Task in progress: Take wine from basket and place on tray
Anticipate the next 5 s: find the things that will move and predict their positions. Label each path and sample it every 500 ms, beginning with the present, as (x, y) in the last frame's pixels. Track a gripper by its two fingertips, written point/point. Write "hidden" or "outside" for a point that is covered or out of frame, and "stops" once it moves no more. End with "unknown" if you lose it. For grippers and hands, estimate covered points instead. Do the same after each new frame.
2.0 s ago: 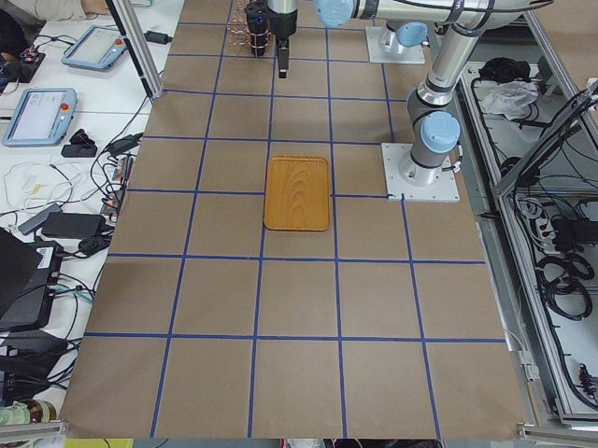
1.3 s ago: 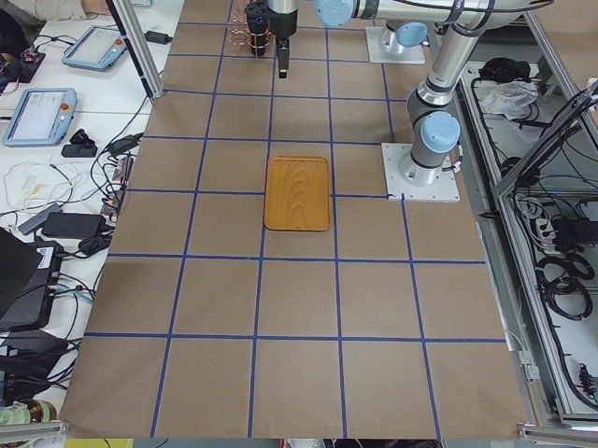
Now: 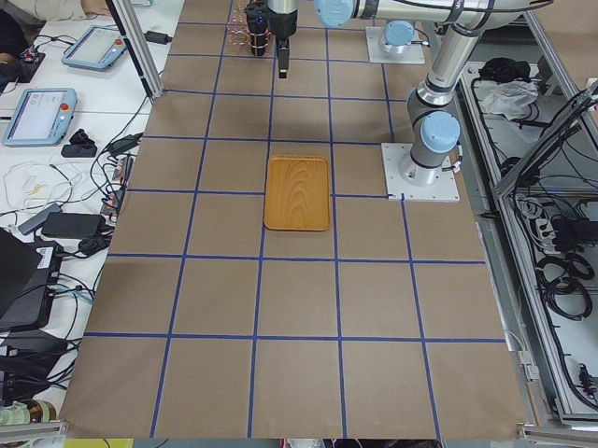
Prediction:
dark wine bottle: hidden hidden hidden hidden hidden hidden (295, 10) (304, 45) (312, 81) stops

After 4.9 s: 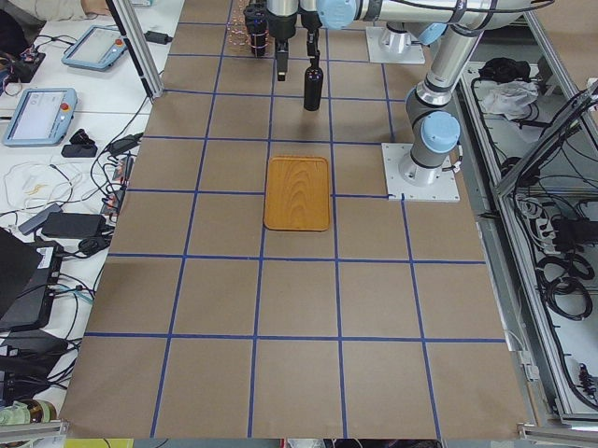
dark wine bottle: (313, 84) (313, 84) (313, 84) (313, 84) (313, 84) (313, 84) (313, 84) (313, 84) (313, 84) (312, 82) (300, 99)
left gripper: (281, 80)/(281, 73) (283, 80)/(283, 73) (287, 75)/(287, 67) (293, 65)/(294, 57) (300, 55)/(300, 48) (304, 53)/(306, 45) (308, 58)/(311, 50) (311, 62)/(316, 55) (313, 61)/(315, 57) (312, 59)/(314, 55) (300, 74)/(302, 70)

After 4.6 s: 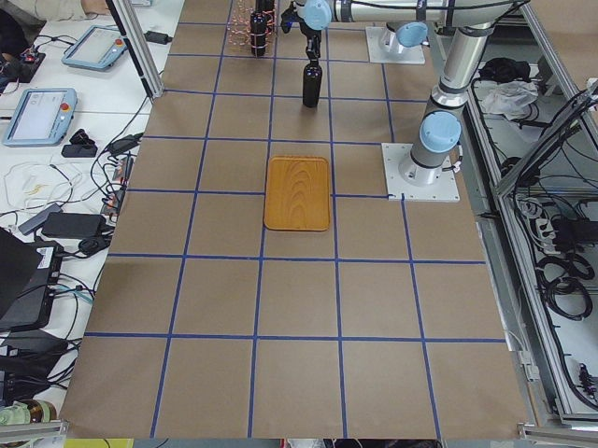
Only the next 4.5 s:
dark wine bottle: (312, 81) (296, 105) (280, 129) (276, 149) (285, 164) (289, 172) stops
left gripper: (312, 58)/(314, 54) (296, 80)/(298, 76) (280, 103)/(281, 98) (275, 123)/(276, 118) (282, 141)/(283, 135) (284, 150)/(287, 143) (282, 151)/(286, 142) (279, 143)/(282, 133) (279, 103)/(280, 94) (285, 74)/(286, 66)

